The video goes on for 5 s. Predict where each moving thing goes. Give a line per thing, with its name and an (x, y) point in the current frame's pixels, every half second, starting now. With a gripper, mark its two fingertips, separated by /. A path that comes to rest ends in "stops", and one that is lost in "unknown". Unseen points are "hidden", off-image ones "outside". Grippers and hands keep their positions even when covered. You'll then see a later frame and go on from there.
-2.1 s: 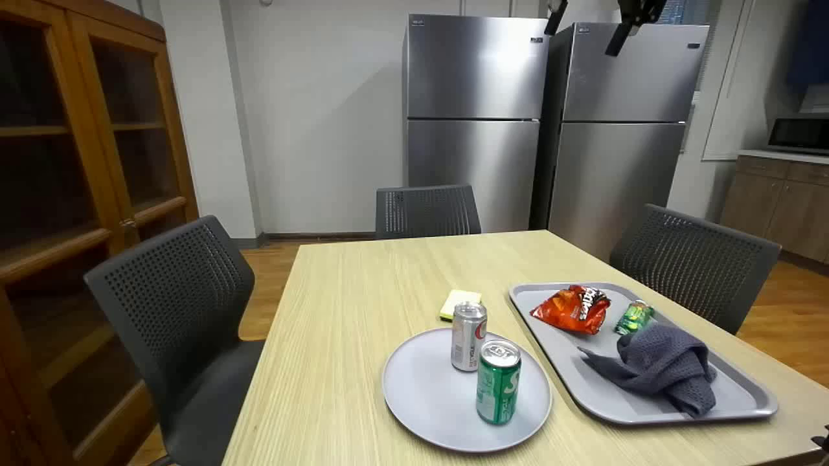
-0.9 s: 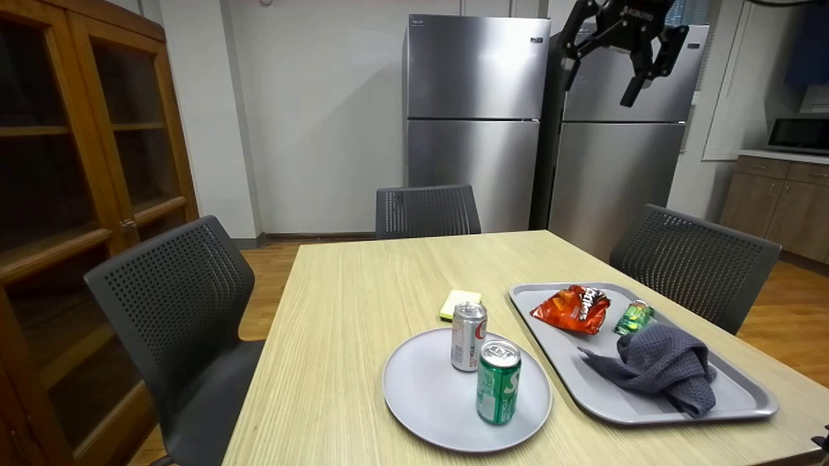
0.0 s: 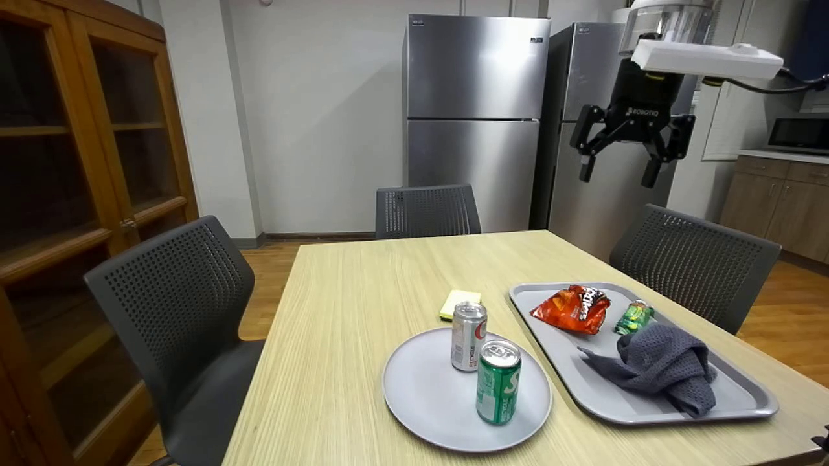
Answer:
gripper: (643, 185)/(587, 181) (683, 217)/(623, 216) (713, 248)/(647, 247) (713, 249)/(648, 248) (709, 296)/(646, 298) (706, 326)/(644, 329) (707, 342)/(646, 347) (698, 355)/(639, 361) (686, 364)/(641, 369) (672, 364)/(659, 365) (668, 350)/(658, 351)

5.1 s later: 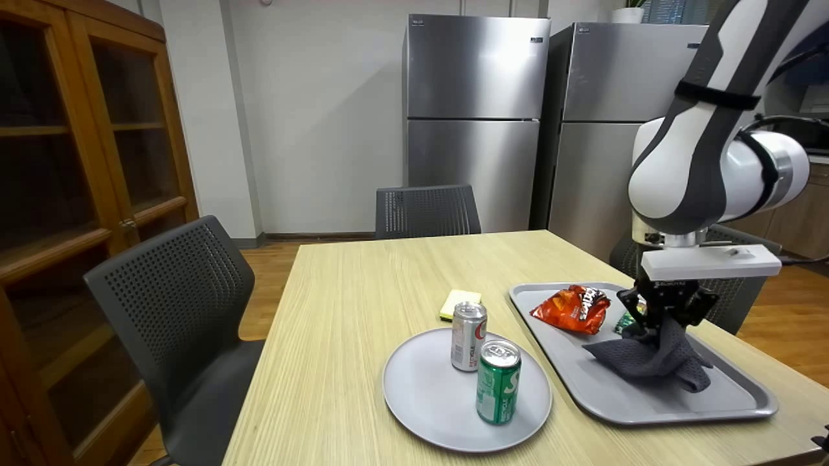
dark grey cloth: (655, 355) (685, 332) (715, 310) (751, 315) (765, 327) (760, 340) (755, 353) stops
gripper: (669, 346)/(659, 347) (697, 319)/(686, 319) (732, 299)/(720, 299) (777, 303)/(763, 302) (798, 323)/(784, 322) (795, 343)/(780, 342) (769, 348)/(756, 346) (769, 347)/(742, 343) (769, 315)/(707, 308) (750, 289)/(687, 282) (713, 286)/(654, 278)

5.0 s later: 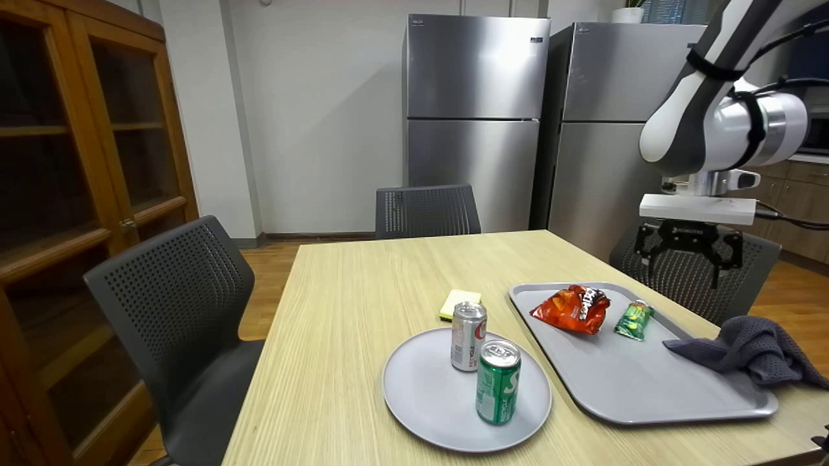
gripper: (713, 286)/(654, 278) (692, 292)/(637, 284) (692, 292)/(637, 284) (692, 292)/(637, 284) (692, 295)/(637, 287) (687, 301)/(634, 293) (686, 310)/(634, 301) stops

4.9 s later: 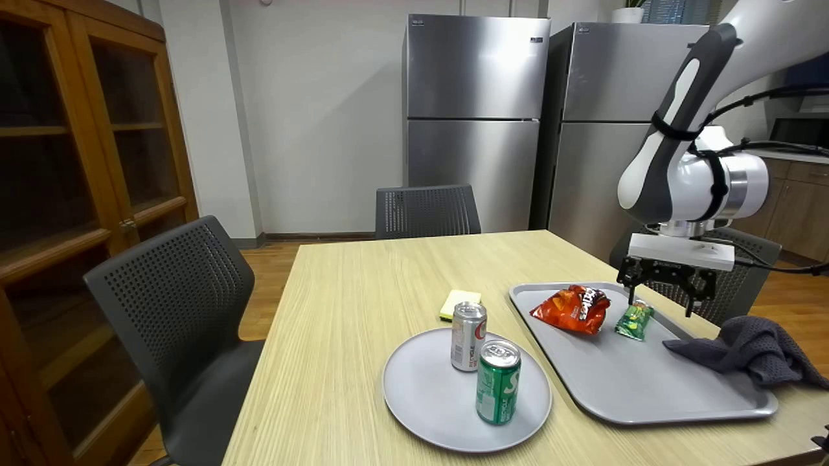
small green snack packet: (633, 320) (633, 320) (633, 320) (633, 320) (633, 320) (633, 320) (632, 319) (634, 311) (640, 298) (644, 283) (636, 266)
gripper: (686, 314)/(634, 304) (686, 314)/(634, 304) (686, 314)/(634, 304) (685, 313)/(633, 303) (676, 314)/(625, 305) (665, 320)/(617, 312) (651, 325)/(621, 320) (644, 322)/(624, 318) (652, 303)/(633, 300) (656, 288)/(637, 285) (647, 269)/(629, 266)

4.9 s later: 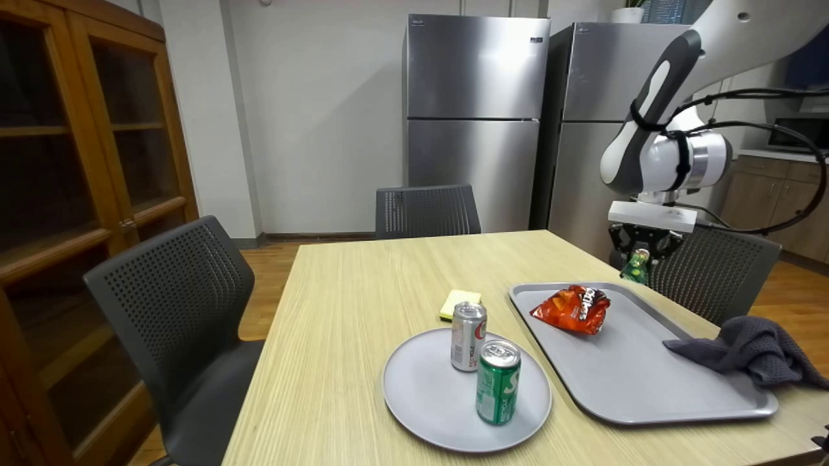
small green snack packet: (637, 267) (629, 264) (637, 270) (651, 283) (659, 290) (666, 290) (663, 295) stops
gripper: (648, 271)/(630, 268) (640, 267)/(623, 264) (649, 273)/(633, 269) (668, 287)/(651, 284) (674, 293)/(657, 291) (679, 293)/(661, 291) (674, 299)/(656, 298) (676, 300)/(657, 300) (687, 287)/(645, 287) (684, 276)/(639, 275) (660, 275)/(617, 275)

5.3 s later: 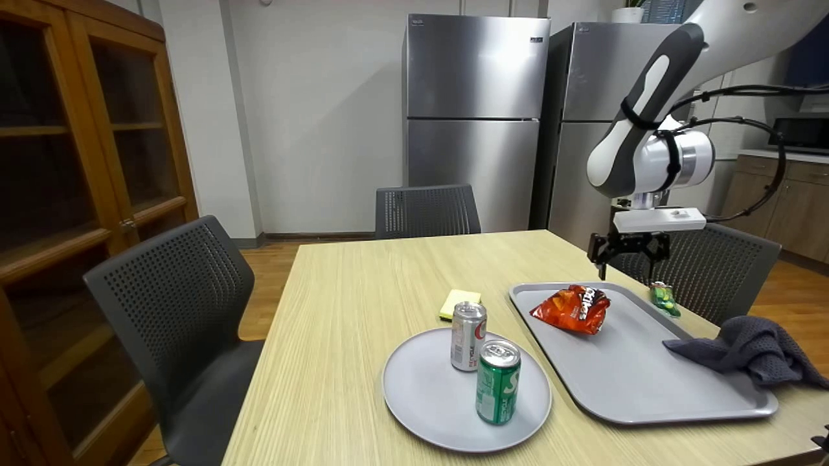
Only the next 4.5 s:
gripper: (646, 277)/(605, 280) (624, 276)/(585, 280) (609, 272)/(571, 277) (604, 278)/(570, 284) (604, 278)/(570, 285) (604, 278)/(570, 285) (605, 285)/(570, 291) (606, 293)/(571, 300) stops

